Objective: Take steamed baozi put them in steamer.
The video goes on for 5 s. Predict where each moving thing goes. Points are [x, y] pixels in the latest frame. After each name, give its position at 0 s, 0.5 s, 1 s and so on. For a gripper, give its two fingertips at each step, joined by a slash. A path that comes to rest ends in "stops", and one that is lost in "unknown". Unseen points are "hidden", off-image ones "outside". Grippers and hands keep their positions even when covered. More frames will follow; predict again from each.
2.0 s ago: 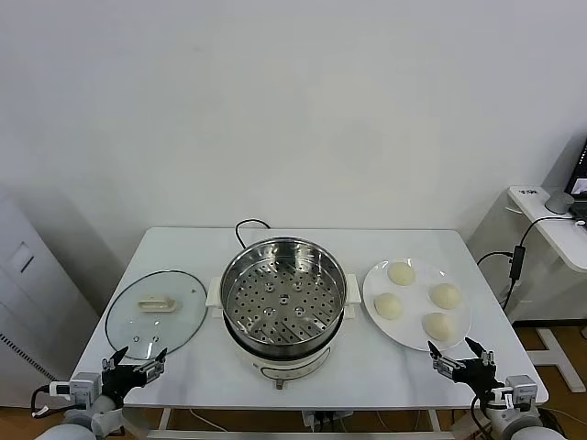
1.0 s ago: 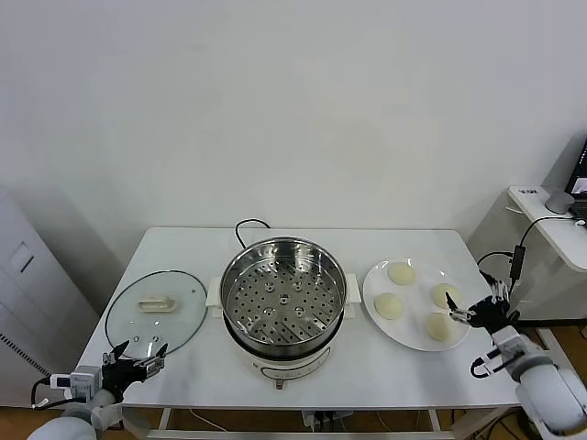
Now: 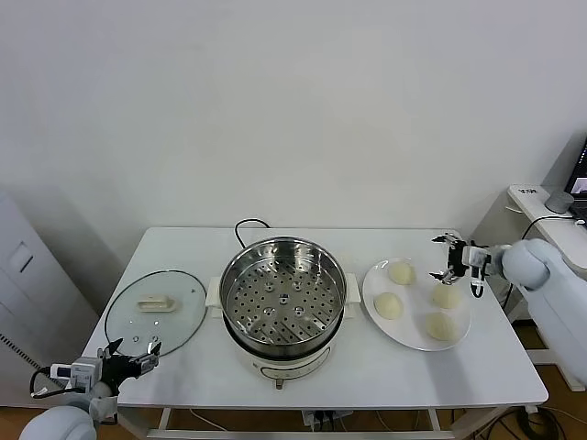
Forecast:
white baozi: [401, 273] [401, 273] [401, 273] [401, 273] [403, 267] [398, 247] [356, 208] [306, 225] [290, 258] [287, 263] [284, 268]
robot's right gripper: [431, 243]/[429, 273] [417, 249]/[422, 278] [405, 254]/[412, 282] [402, 261]/[407, 283] [404, 265]/[408, 280] [395, 231]/[400, 246] [340, 202]/[351, 217] [296, 230]/[313, 241] [283, 260]/[301, 267] [280, 267]/[298, 273] [277, 256]/[307, 268]

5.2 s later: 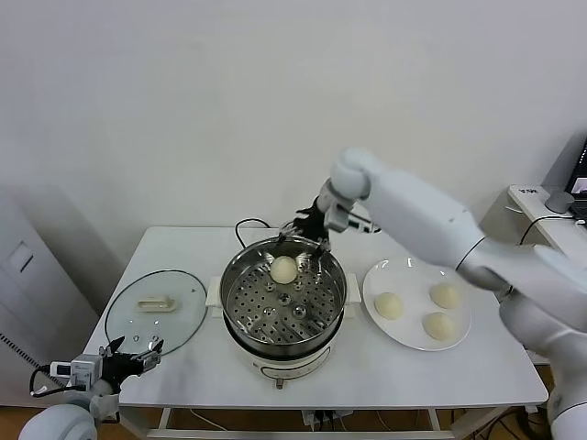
white baozi: [389, 305] [389, 305] [389, 305] [389, 305] [389, 305] [388, 305] [391, 288] [368, 257] [327, 242] [282, 261] [264, 283]
robot's right gripper: [290, 240]/[321, 255] [348, 234]/[377, 255] [385, 250]/[402, 278] [390, 277]/[402, 305] [389, 291]/[398, 317] [388, 299]/[394, 316] [392, 281]/[398, 296] [369, 239]/[375, 255] [317, 234]/[321, 251] [280, 261]/[281, 279] [267, 279]/[267, 297]

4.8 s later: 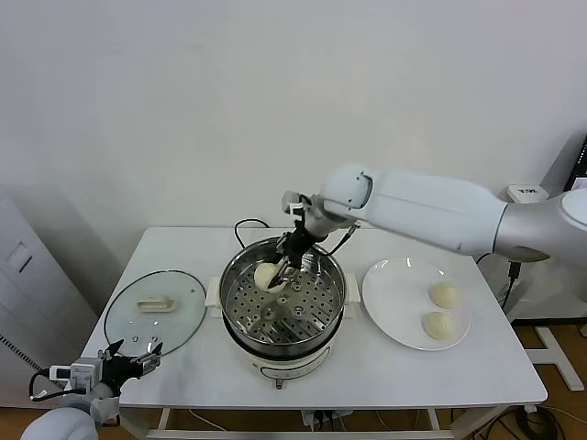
white baozi: [269, 277] [258, 289] [252, 292] stops
white baozi: [439, 325] [439, 325] [439, 325] [439, 325] [439, 325] [439, 325] [439, 325] [439, 325] [439, 325] [404, 268] [355, 250]
robot's right gripper: [272, 274]/[273, 291] [260, 285]/[260, 303] [269, 269]/[269, 301] [341, 238]/[348, 269] [411, 257]/[424, 288] [430, 282]/[447, 312] [431, 302]/[449, 331] [434, 318]/[449, 341] [436, 320]/[443, 333] [402, 257]/[410, 270] [339, 243]/[354, 254]

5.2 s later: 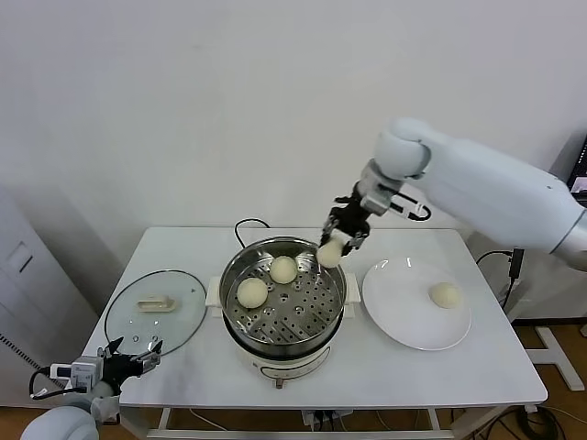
white baozi: [331, 253] [302, 288] [286, 311] [280, 323] stops
robot's right gripper: [317, 254]/[333, 263] [283, 293]/[301, 295] [274, 320]/[292, 319] [264, 325]/[298, 325] [288, 271]/[325, 280] [368, 227]/[396, 249] [414, 242]/[434, 267] [439, 268]/[455, 295] [442, 281]/[456, 308] [444, 289]/[450, 305] [444, 283]/[449, 296]

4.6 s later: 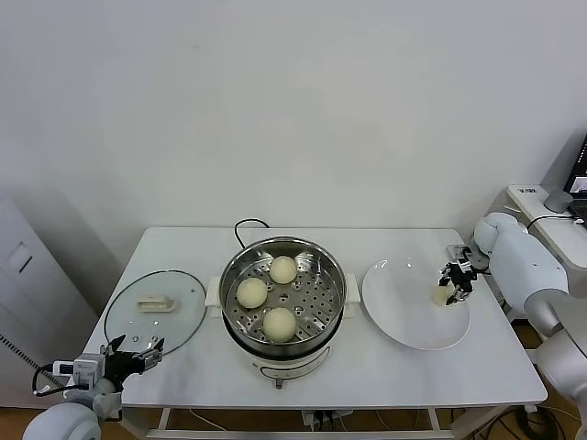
white baozi: [446, 295] [444, 282] [410, 239] [367, 236] [338, 261] [318, 281] [317, 287] [316, 293] stops
robot's left gripper: [124, 339]/[161, 341] [122, 341]/[160, 343] [120, 342]/[158, 344] [119, 340]/[157, 342] [119, 339]/[157, 341] [119, 337]/[157, 339] [120, 337]/[157, 338] [116, 336]/[153, 337] [112, 328]/[150, 330] [111, 323]/[148, 328] [106, 303]/[138, 321]
robot's right gripper: [444, 290]/[450, 305] [441, 275]/[447, 289] [408, 233]/[413, 248] [365, 232]/[369, 248] [334, 256]/[335, 273] [320, 277]/[321, 294] [318, 282]/[318, 308] [317, 252]/[311, 283] [338, 197]/[319, 219] [397, 198]/[369, 209] [438, 242]/[407, 246]

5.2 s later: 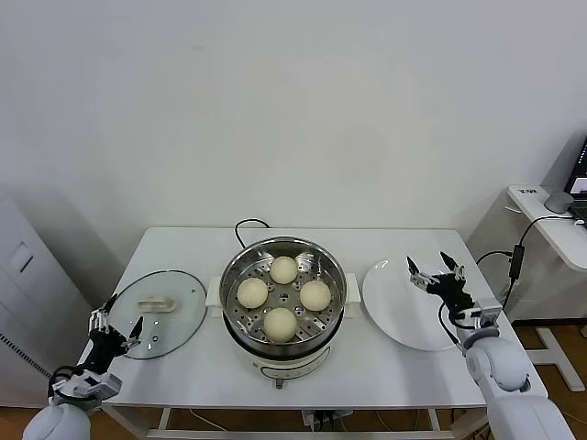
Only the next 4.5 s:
glass lid with cream handle: [156, 313] [156, 313] [153, 311] [150, 308] [148, 305] [130, 280] [143, 254] [193, 254] [234, 263] [256, 270]
robot's left gripper: [114, 297]/[140, 319] [137, 296]/[149, 318] [148, 287]/[155, 308] [149, 277]/[154, 295] [146, 278]/[147, 284] [127, 254]/[128, 256] [137, 225]/[138, 227] [187, 222]/[187, 224] [229, 231]/[229, 233] [251, 238]/[252, 240]
robot's right gripper: [445, 256]/[414, 259] [448, 278]/[416, 280] [445, 290]/[413, 291] [445, 294]/[413, 295] [448, 293]/[416, 294] [452, 290]/[419, 291] [455, 286]/[423, 288] [461, 284]/[428, 286] [463, 287]/[430, 289] [463, 290]/[431, 292]

